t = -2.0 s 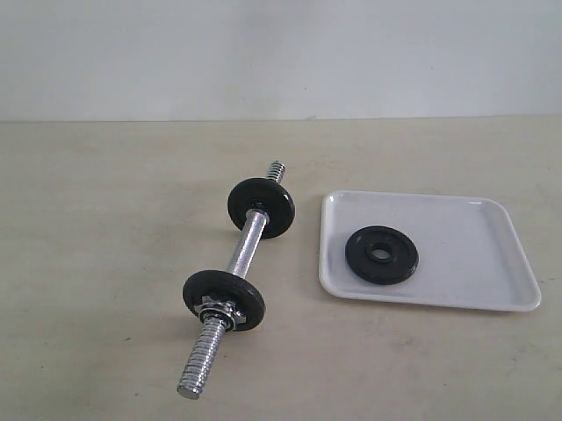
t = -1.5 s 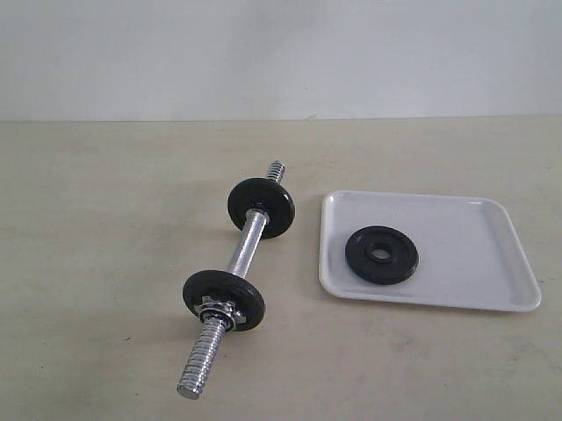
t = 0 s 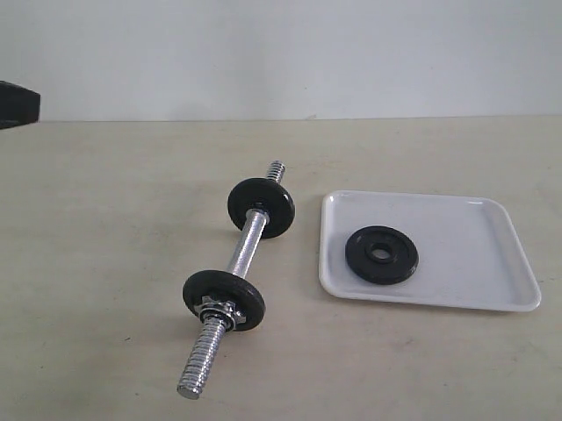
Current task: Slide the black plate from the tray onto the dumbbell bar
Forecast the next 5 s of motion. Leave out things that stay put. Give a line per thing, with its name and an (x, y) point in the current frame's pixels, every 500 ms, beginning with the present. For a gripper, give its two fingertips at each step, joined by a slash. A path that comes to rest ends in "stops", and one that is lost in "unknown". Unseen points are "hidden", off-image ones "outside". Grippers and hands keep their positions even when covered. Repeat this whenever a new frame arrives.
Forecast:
chrome dumbbell bar with plates: (239, 267) (239, 267) (239, 267) (239, 267) (239, 267) (239, 267) (239, 267) (238, 267) (230, 275) (221, 282) (210, 283)
robot's left gripper: outside (26, 153)/(29, 152) (96, 194)/(100, 194) (90, 150)/(131, 147) (112, 186)/(143, 180) (106, 199)/(142, 193) (109, 219)/(146, 213) (120, 211)/(153, 204) (135, 221)/(154, 215) (136, 248)/(151, 247) (122, 244)/(137, 245)

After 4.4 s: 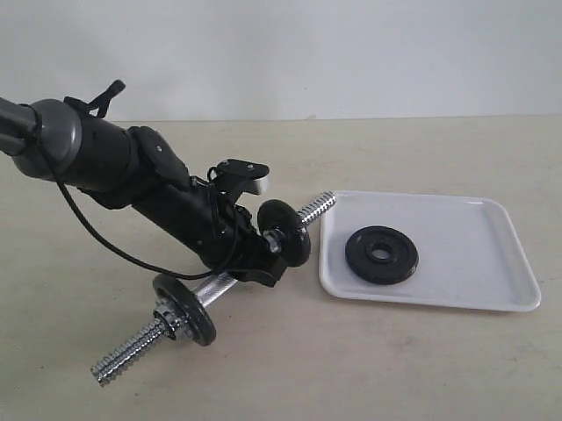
chrome dumbbell bar with plates: (223, 282) (213, 282) (202, 283) (191, 284) (186, 287) stops
robot's left gripper: (143, 243)/(157, 242) (125, 245)/(140, 246) (115, 250)/(130, 252) (110, 232)/(125, 235) (105, 233)/(120, 236) stops
robot's right gripper: outside outside outside outside outside outside (505, 160)/outside (521, 174)/outside (475, 236)/(535, 248) (468, 217)/(539, 227) (451, 240)/(518, 253)

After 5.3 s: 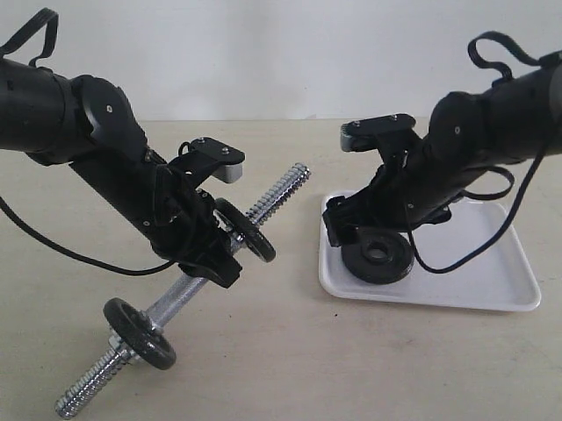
black weight plate: (378, 254) (377, 254) (373, 253) (368, 251) (376, 249) (384, 246) (390, 245) (373, 240) (372, 240) (378, 250) (382, 254)
white tray: (427, 250) (427, 250) (426, 249) (424, 248) (428, 244) (432, 240) (435, 237) (425, 235) stops
robot's right gripper: (442, 222)/(507, 232) (470, 244)/(538, 244) (449, 246)/(514, 254) (441, 242)/(504, 252) (450, 247)/(514, 251) (470, 256)/(534, 254) (469, 258)/(534, 256) (450, 253)/(512, 257) (449, 253)/(510, 256) (451, 245)/(513, 249) (453, 249)/(516, 252)

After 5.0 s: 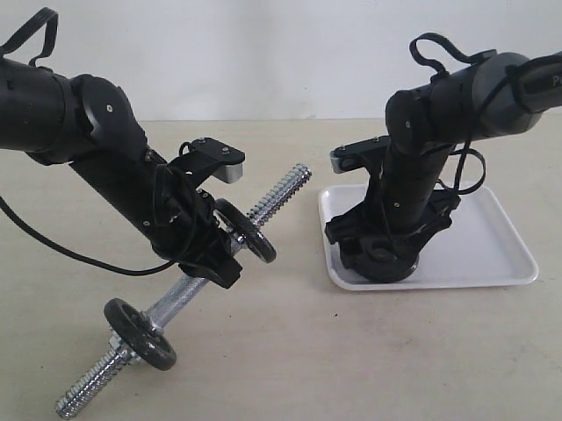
chrome dumbbell bar with plates: (186, 288) (186, 288) (168, 283) (149, 278) (149, 278) (149, 278) (150, 278) (151, 271) (156, 263) (162, 256) (163, 252)
black weight plate: (382, 254) (382, 224) (377, 196) (371, 168) (341, 161) (315, 156) (299, 153) (313, 137) (324, 131) (308, 141) (300, 146)
robot's left gripper: (105, 237)/(120, 240) (105, 237)/(120, 240) (105, 236)/(119, 239) (64, 241)/(79, 248) (64, 241)/(78, 248) (64, 241)/(78, 248) (64, 241)/(78, 249) (62, 237)/(76, 245) (64, 230)/(77, 238) (68, 221)/(81, 229) (68, 217)/(81, 226)
robot's right gripper: (453, 249)/(516, 252) (460, 219)/(525, 222) (456, 181)/(521, 184) (466, 163)/(529, 174) (437, 145)/(492, 162) (420, 131)/(471, 151) (406, 116)/(451, 140) (427, 112)/(466, 142) (441, 95)/(468, 133) (429, 98)/(456, 135) (416, 101)/(446, 138)

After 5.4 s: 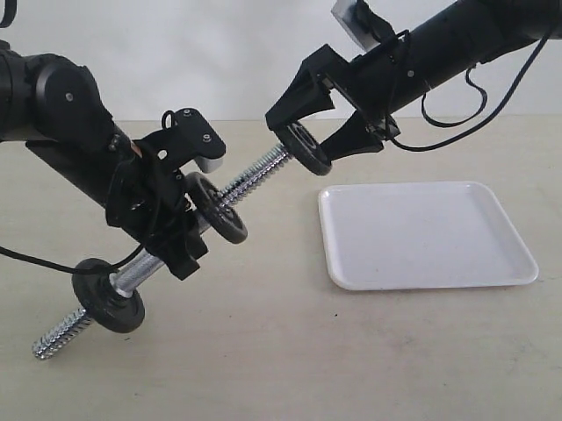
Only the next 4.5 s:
chrome dumbbell bar with plates: (163, 252) (168, 249) (167, 246) (166, 244) (166, 244) (165, 243) (166, 241) (169, 235) (172, 230) (173, 225)
black weight plate: (303, 146) (299, 137) (300, 129) (295, 125) (287, 130) (284, 135) (281, 136) (278, 132) (275, 127) (274, 120)
robot's left gripper: (68, 216)/(82, 225) (72, 210)/(86, 220) (70, 208)/(84, 218) (66, 206)/(80, 215) (66, 206)/(80, 214) (65, 206)/(80, 214) (65, 204)/(80, 212) (66, 195)/(81, 202) (66, 195)/(81, 202) (65, 187)/(81, 195)
robot's right gripper: (416, 101)/(447, 139) (415, 96)/(444, 133) (416, 93)/(444, 131) (419, 82)/(449, 121) (406, 85)/(437, 124) (406, 92)/(439, 130) (395, 89)/(428, 126) (393, 79)/(423, 117) (393, 80)/(423, 117) (394, 67)/(425, 104)

